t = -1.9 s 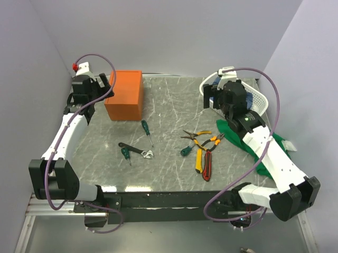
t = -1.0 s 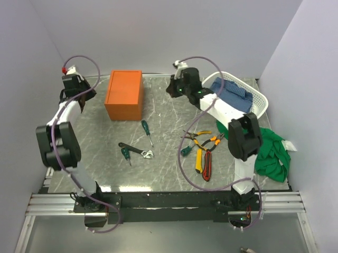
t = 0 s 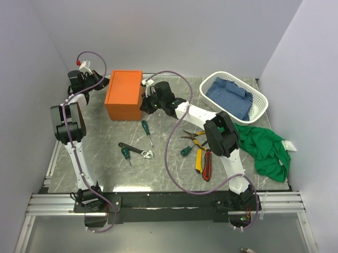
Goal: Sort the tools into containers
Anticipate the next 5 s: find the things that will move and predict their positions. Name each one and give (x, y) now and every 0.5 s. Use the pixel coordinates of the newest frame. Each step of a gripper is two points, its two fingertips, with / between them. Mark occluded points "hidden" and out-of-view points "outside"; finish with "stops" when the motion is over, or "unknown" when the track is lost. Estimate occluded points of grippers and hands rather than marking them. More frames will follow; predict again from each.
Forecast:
orange drawer box: (125, 95) (125, 95) (127, 94) (136, 92) (137, 92) (139, 92) (141, 93) (141, 93) (142, 93) (141, 93) (139, 94)
robot's left gripper: (111, 80)/(111, 80) (111, 73)/(111, 73) (119, 76)/(119, 76) (124, 83)/(124, 83) (103, 69)/(105, 68) (130, 81)/(130, 81) (130, 80)/(131, 80) (85, 75)/(85, 75) (107, 97)/(107, 97) (122, 101)/(122, 101) (117, 93)/(117, 93)
robot's right gripper: (140, 109)/(140, 109) (139, 116)/(139, 116) (138, 115)/(138, 115) (141, 112)/(141, 112) (167, 97)/(167, 97) (151, 108)/(151, 108) (138, 113)/(138, 113) (173, 77)/(173, 77) (172, 77)/(172, 77) (163, 81)/(163, 81) (159, 99)/(159, 99)

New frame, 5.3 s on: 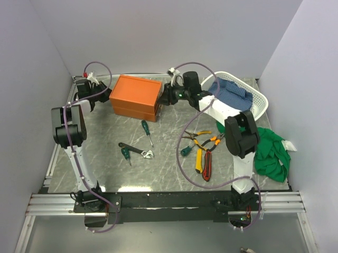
clear upper drawer: (152, 97) (152, 97) (152, 97) (152, 97) (152, 97) (154, 97) (164, 99) stops
fat stubby green screwdriver: (187, 151) (187, 151) (187, 151) (187, 151) (187, 151) (187, 151) (187, 151) (187, 151) (187, 151) (187, 151) (181, 135)
robot's left gripper: (116, 94)/(117, 93) (86, 82)/(90, 80) (123, 81)/(123, 81) (127, 92)/(127, 92) (130, 93)/(130, 93) (129, 92)/(129, 92) (128, 91)/(128, 91) (126, 83)/(127, 83) (120, 79)/(125, 79) (110, 86)/(115, 85) (109, 86)/(114, 85)
robot's right gripper: (157, 101)/(160, 100) (170, 98)/(176, 97) (166, 100)/(171, 103) (161, 96)/(165, 99) (158, 97)/(160, 99) (161, 98)/(162, 100) (175, 100)/(175, 101) (186, 104)/(189, 104) (193, 151)/(189, 140) (189, 155)/(183, 146) (186, 153)/(183, 149)

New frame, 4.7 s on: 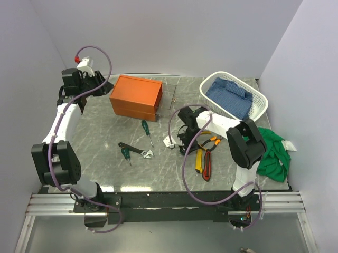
fat stubby green screwdriver: (187, 151) (175, 120) (166, 88) (165, 92) (166, 102) (166, 105) stops
short green screwdriver: (126, 154) (126, 154) (126, 154) (126, 154) (126, 154) (126, 154) (126, 154) (128, 154) (135, 141) (158, 94) (164, 102)
robot's left gripper: (108, 86)/(113, 85) (110, 85)/(115, 84) (111, 86)/(116, 85) (111, 91)/(116, 90) (106, 88)/(111, 87) (77, 95)/(87, 91) (70, 101)/(82, 96) (74, 106)/(86, 100) (80, 104)/(90, 100) (86, 98)/(95, 95) (87, 103)/(97, 100)
robot's right gripper: (187, 155)/(183, 149) (178, 129)/(175, 124) (165, 92)/(167, 89) (163, 84)/(168, 82) (150, 107)/(155, 97) (125, 145)/(129, 133) (117, 153)/(126, 144) (123, 153)/(128, 147) (122, 146)/(126, 141) (155, 86)/(160, 82) (158, 91)/(169, 86)

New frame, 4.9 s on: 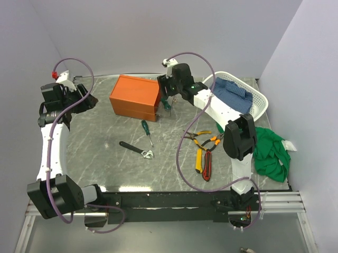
long green screwdriver: (147, 131) (147, 131) (147, 131) (147, 132) (145, 141) (145, 107) (163, 87) (170, 98) (172, 100) (172, 100) (167, 99)
robot's left gripper: (87, 102)/(97, 99) (84, 104)/(94, 101) (85, 109)/(95, 105) (85, 112)/(95, 109) (85, 113)/(95, 109) (88, 112)/(97, 108) (90, 112)/(99, 108) (97, 110)/(106, 107) (102, 86)/(102, 86) (106, 89)/(106, 89) (112, 94)/(112, 94)
robot's right gripper: (159, 92)/(170, 87) (144, 126)/(151, 118) (142, 139)/(151, 132) (143, 135)/(151, 129) (146, 142)/(148, 140) (144, 107)/(146, 106) (163, 89)/(166, 89) (161, 90)/(171, 90) (190, 83)/(193, 83) (187, 97)/(187, 97) (174, 100)/(174, 100)

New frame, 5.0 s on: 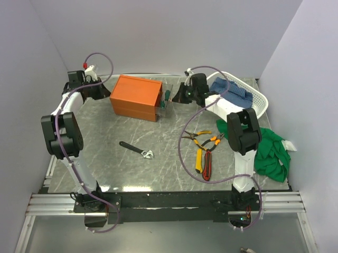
clear upper drawer: (162, 99) (155, 98) stops
clear lower drawer: (150, 105) (151, 106) (152, 106) (152, 106) (152, 106) (152, 106) (152, 106) (152, 106) (155, 106) (167, 106) (172, 106)
robot's left gripper: (112, 94)/(112, 94) (115, 100)/(115, 100) (93, 90)/(93, 90) (125, 75)/(125, 75) (132, 82)/(132, 82) (135, 88)/(135, 88) (136, 94)/(136, 94) (136, 94)/(136, 94) (136, 94)/(136, 94) (136, 94)/(136, 94) (134, 82)/(136, 82)
robot's right gripper: (172, 100)/(172, 100) (163, 102)/(163, 102) (167, 106)/(172, 107) (166, 101)/(171, 104) (165, 106)/(170, 108) (165, 107)/(170, 109) (163, 103)/(169, 105) (161, 108)/(167, 109) (169, 110)/(175, 110) (182, 109)/(189, 110) (188, 113)/(195, 109)

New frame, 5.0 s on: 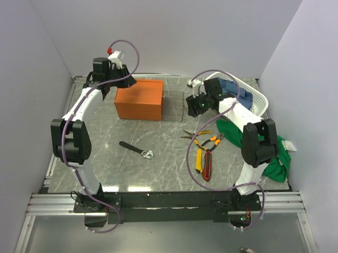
yellow needle-nose pliers: (196, 138) (196, 138) (195, 135) (193, 131) (184, 115) (176, 99) (175, 103) (175, 105) stops
robot's left gripper: (134, 81)/(136, 81) (131, 81)/(135, 81) (131, 83)/(135, 83) (131, 83)/(135, 83) (130, 86)/(134, 86) (129, 87)/(133, 88) (129, 89)/(134, 89) (130, 88)/(134, 89) (129, 90)/(134, 90) stops
robot's right gripper: (189, 114)/(195, 110) (196, 136)/(200, 129) (201, 134)/(201, 134) (198, 125)/(198, 125) (188, 96)/(188, 95) (181, 98)/(181, 98) (176, 102)/(182, 97) (183, 104)/(189, 99) (181, 106)/(186, 102) (180, 108)/(181, 107) (176, 110)/(178, 108)

